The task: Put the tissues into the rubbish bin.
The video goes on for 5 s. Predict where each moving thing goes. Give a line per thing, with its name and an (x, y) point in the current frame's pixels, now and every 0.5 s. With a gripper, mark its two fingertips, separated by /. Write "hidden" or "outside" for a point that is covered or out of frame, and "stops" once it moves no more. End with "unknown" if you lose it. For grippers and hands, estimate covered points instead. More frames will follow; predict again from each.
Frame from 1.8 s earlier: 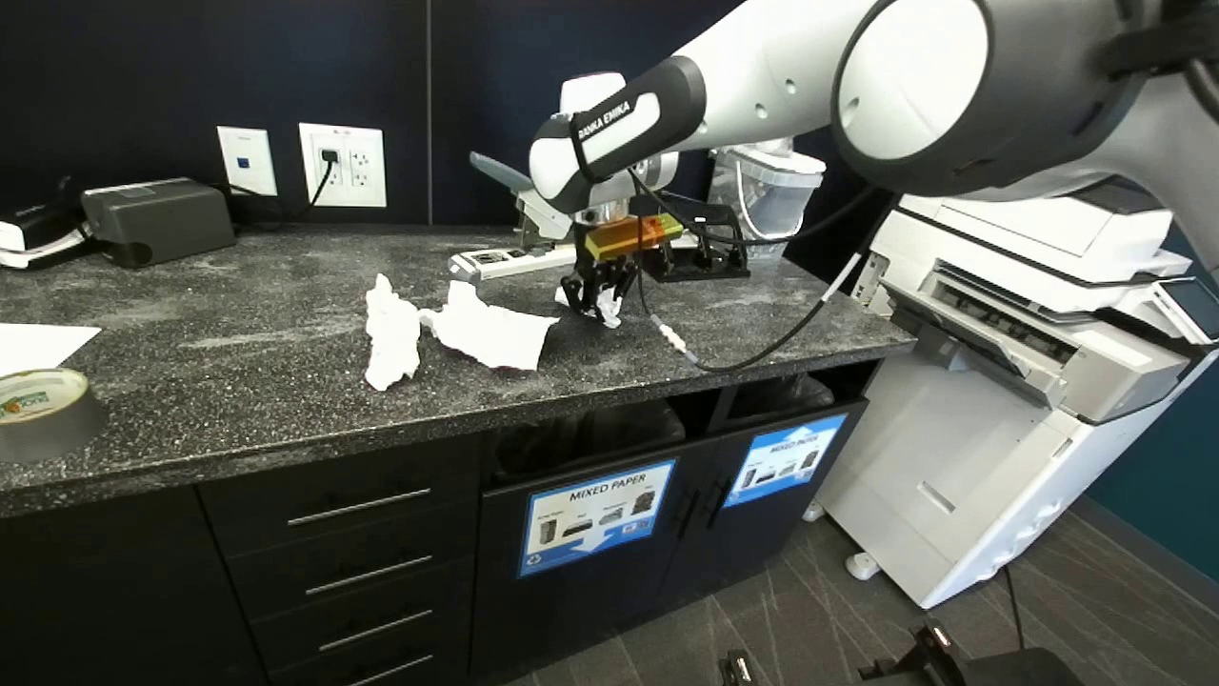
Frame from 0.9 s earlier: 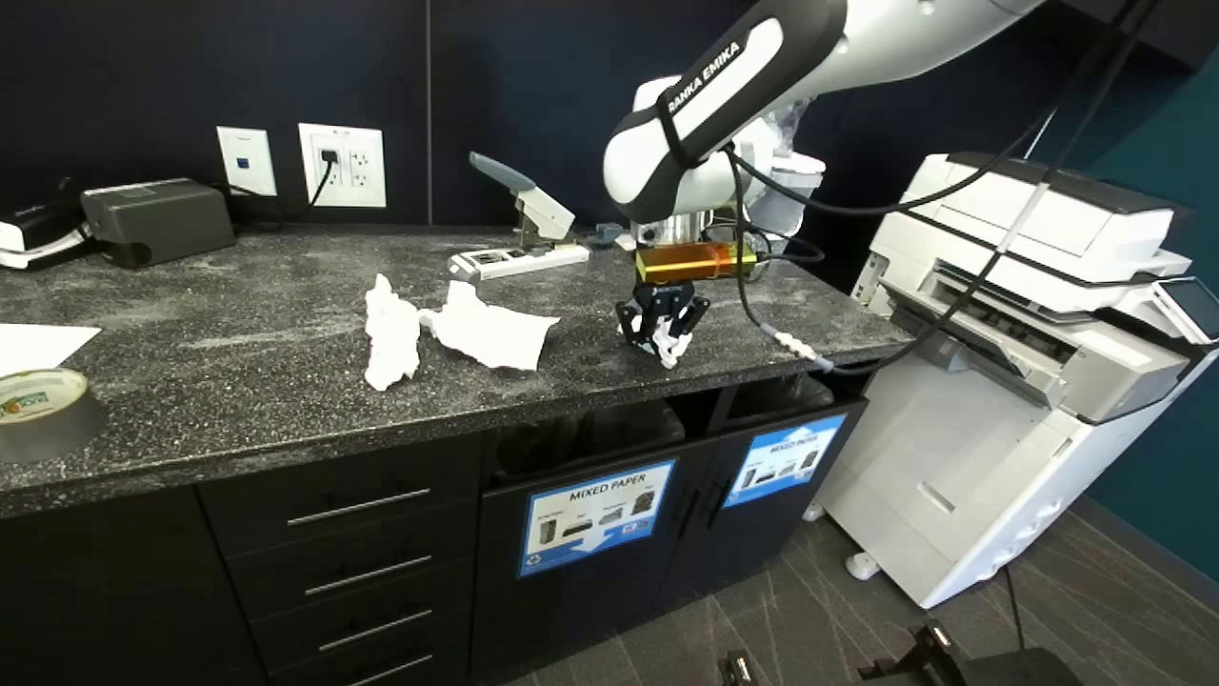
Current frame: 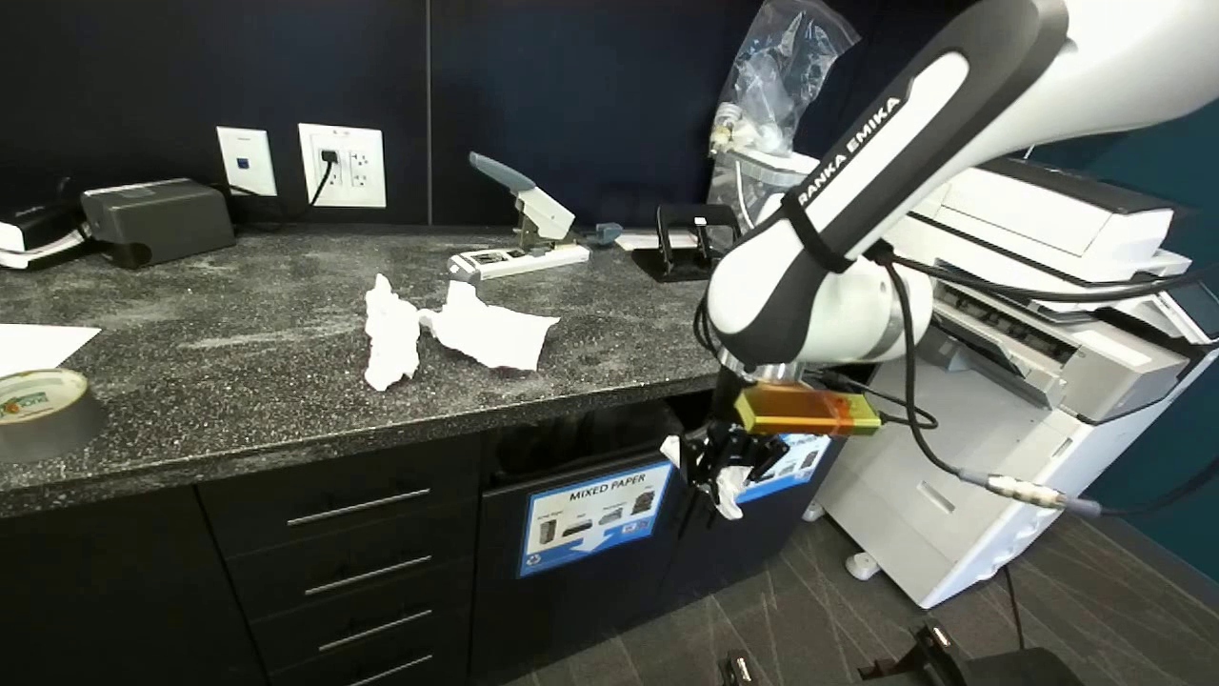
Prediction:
crumpled white tissue: (707, 475) (703, 487) (674, 467) (645, 446) (632, 440) (619, 435) (605, 434) (587, 447) hidden hidden hidden
gripper: (720, 501)/(714, 501) (712, 523)/(707, 524) (675, 508)/(671, 509) (641, 474)/(637, 475) (617, 448)/(613, 449) (605, 429)/(601, 431) (599, 423)/(595, 424) (613, 419)/(590, 423) (631, 418)/(593, 426) (653, 433)/(612, 438) (682, 445)/(633, 448)

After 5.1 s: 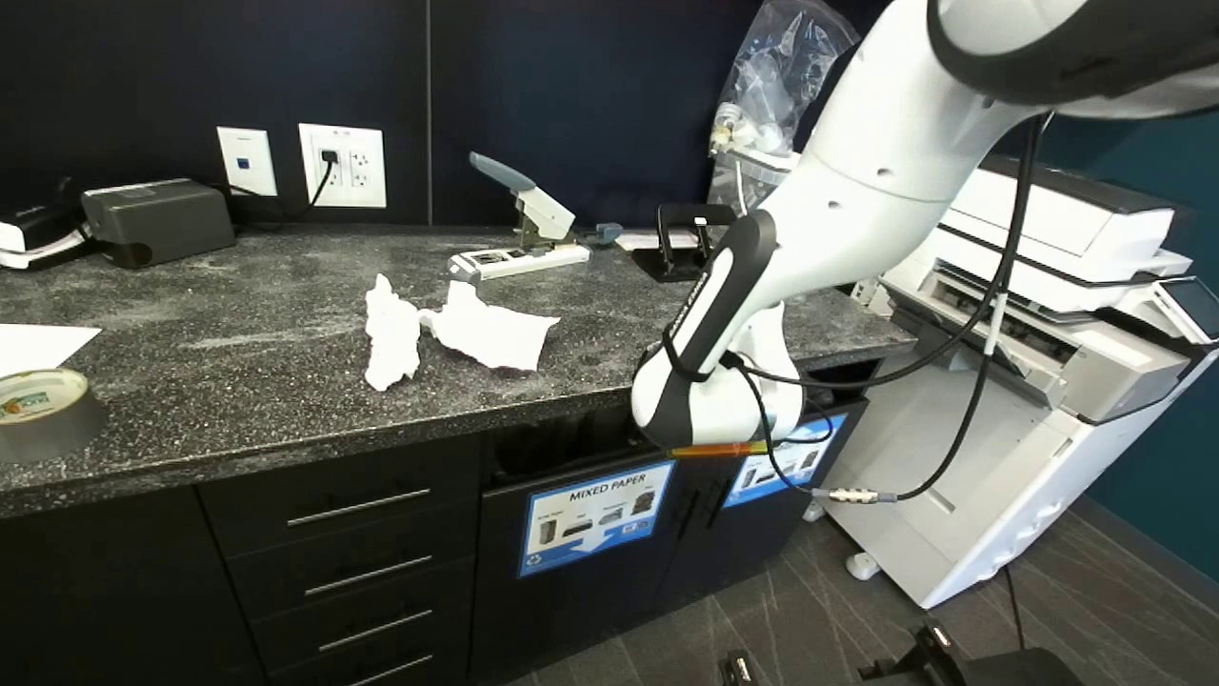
gripper: (686, 445)/(636, 448) (706, 404)/(647, 415) (633, 295)/(567, 300) (598, 303)/(546, 318) (577, 305)/(540, 323) (533, 311)/(503, 330) (513, 313)/(485, 334) (501, 310)/(473, 332) (492, 294)/(465, 320) (489, 304)/(463, 330) (485, 320)/(460, 346)

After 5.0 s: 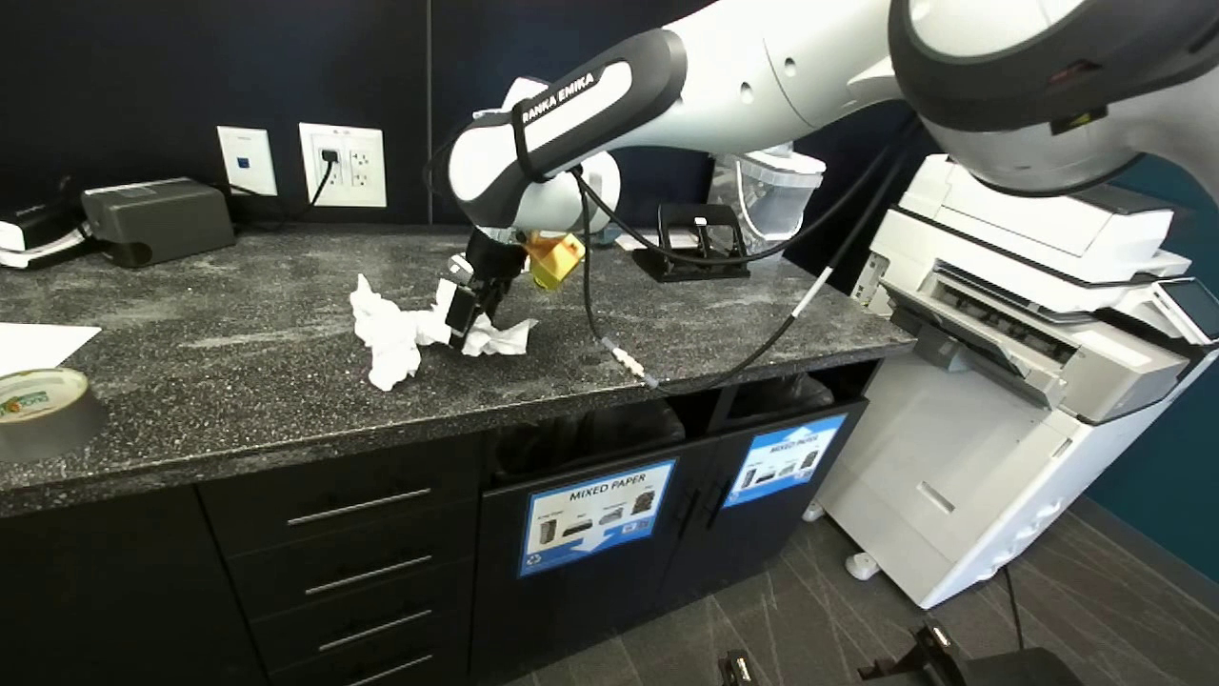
wide crumpled white tissue: (469, 328) (478, 329) (514, 344) (558, 372) (615, 424) (656, 462) (660, 462) (640, 452) (625, 446) (618, 439) (615, 434)
gripper: (485, 320)/(460, 346) (489, 337)/(473, 350) (512, 348)/(507, 351) (558, 383)/(552, 385) (618, 446)/(612, 448) (658, 472)/(652, 474) (669, 481)/(664, 482) (628, 455)/(623, 456) (616, 450)/(611, 451) (603, 432)/(599, 432) (602, 417)/(598, 417)

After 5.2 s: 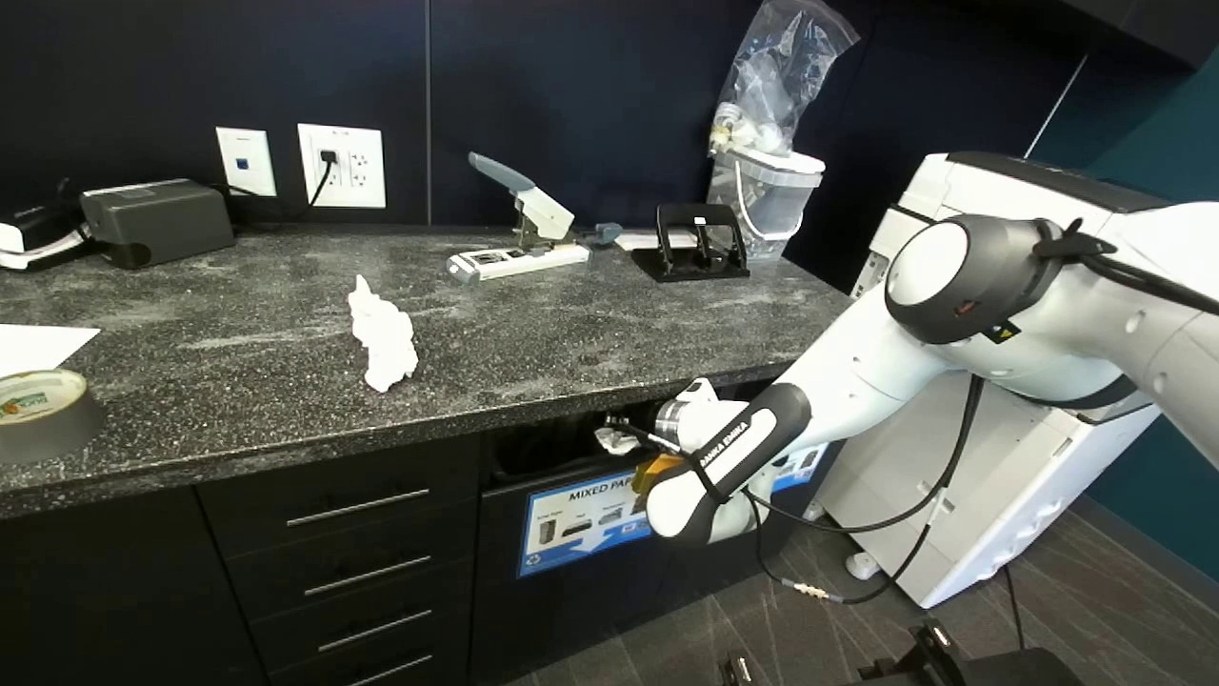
wide crumpled white tissue: (615, 434) (613, 435) (608, 436) (607, 442) (598, 444) (598, 444) (600, 450) (594, 454) (583, 453) (572, 450) (560, 445)
gripper: (605, 419)/(595, 418) (617, 421)/(586, 415) (625, 426)/(588, 424) (622, 436)/(584, 441) (602, 419)/(563, 426) (603, 419)/(563, 429) (619, 433)/(578, 448) (615, 435)/(574, 452) (588, 442)/(565, 451) (569, 441)/(562, 443) (560, 433)/(554, 434)

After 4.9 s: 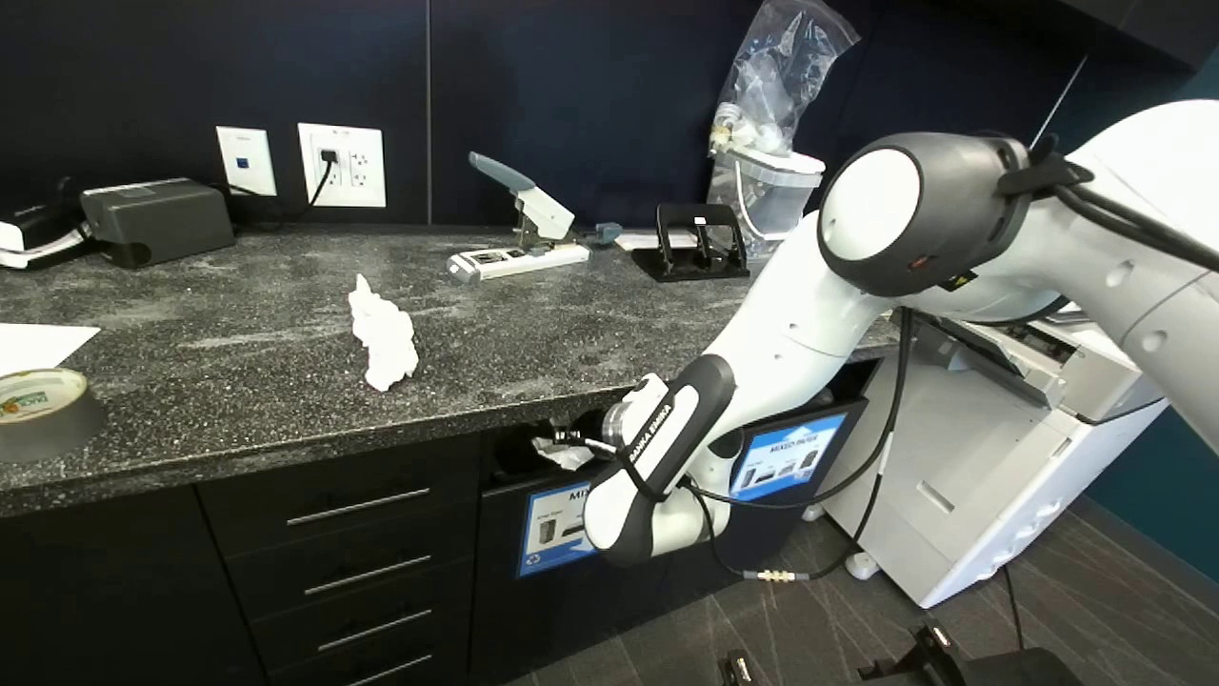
gripper: (562, 435)/(557, 436) (552, 427)/(547, 427) (556, 413)/(545, 411) (572, 412)/(537, 406) (591, 417)/(547, 413) (614, 450)/(566, 451) (621, 432)/(568, 440) (606, 368)/(546, 381) (503, 278)/(427, 282) (470, 302)/(401, 306) (449, 316)/(383, 318)

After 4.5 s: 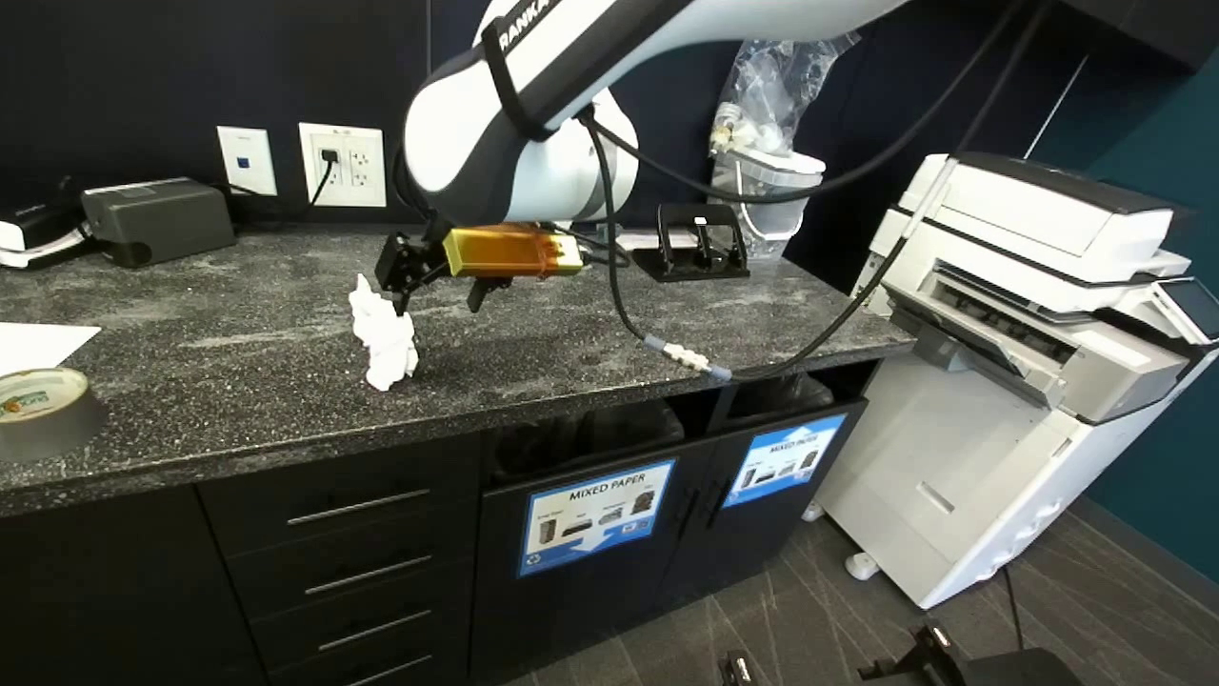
long crumpled white tissue: (385, 335) (381, 333) (378, 332) (377, 329) (403, 327) (431, 325) (505, 342) (601, 393) (658, 441) (659, 449) (632, 436)
gripper: (470, 305)/(402, 309) (445, 316)/(380, 318) (416, 337)/(348, 341) (397, 349)/(355, 353) (393, 338)/(387, 339) (451, 331)/(444, 333) (527, 346)/(518, 347) (623, 398)/(613, 400) (688, 461)/(679, 461) (677, 464)/(669, 464) (633, 444)/(627, 444)

